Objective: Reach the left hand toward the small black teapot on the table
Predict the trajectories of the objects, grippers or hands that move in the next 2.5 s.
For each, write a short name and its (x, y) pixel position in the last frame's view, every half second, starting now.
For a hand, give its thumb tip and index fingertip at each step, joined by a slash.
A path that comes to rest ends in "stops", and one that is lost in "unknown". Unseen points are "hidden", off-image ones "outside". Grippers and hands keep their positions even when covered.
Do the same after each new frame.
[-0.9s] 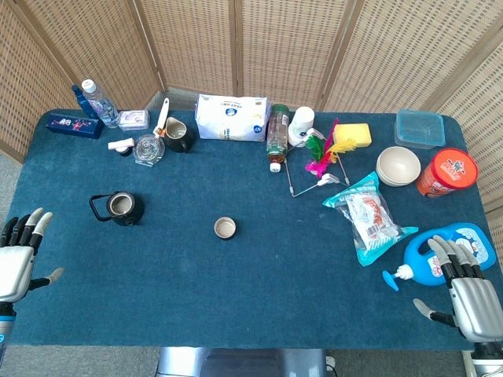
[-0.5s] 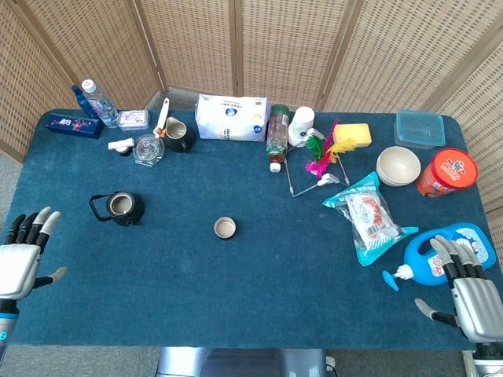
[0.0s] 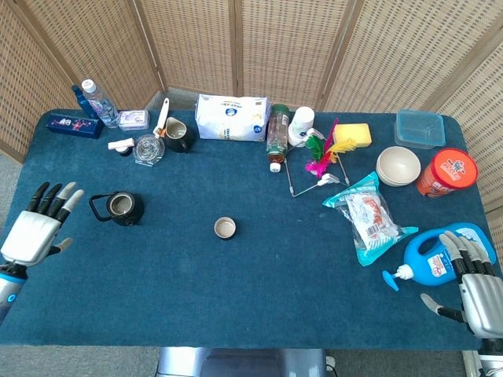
small black teapot: (120, 208) (120, 208) (123, 207) (123, 206) (120, 211) (118, 220)
left robot hand: (72, 240)/(83, 191) (96, 223)/(116, 180) (107, 217)/(121, 190) (112, 213)/(122, 198) (113, 210)/(121, 194) (119, 207)/(123, 186)

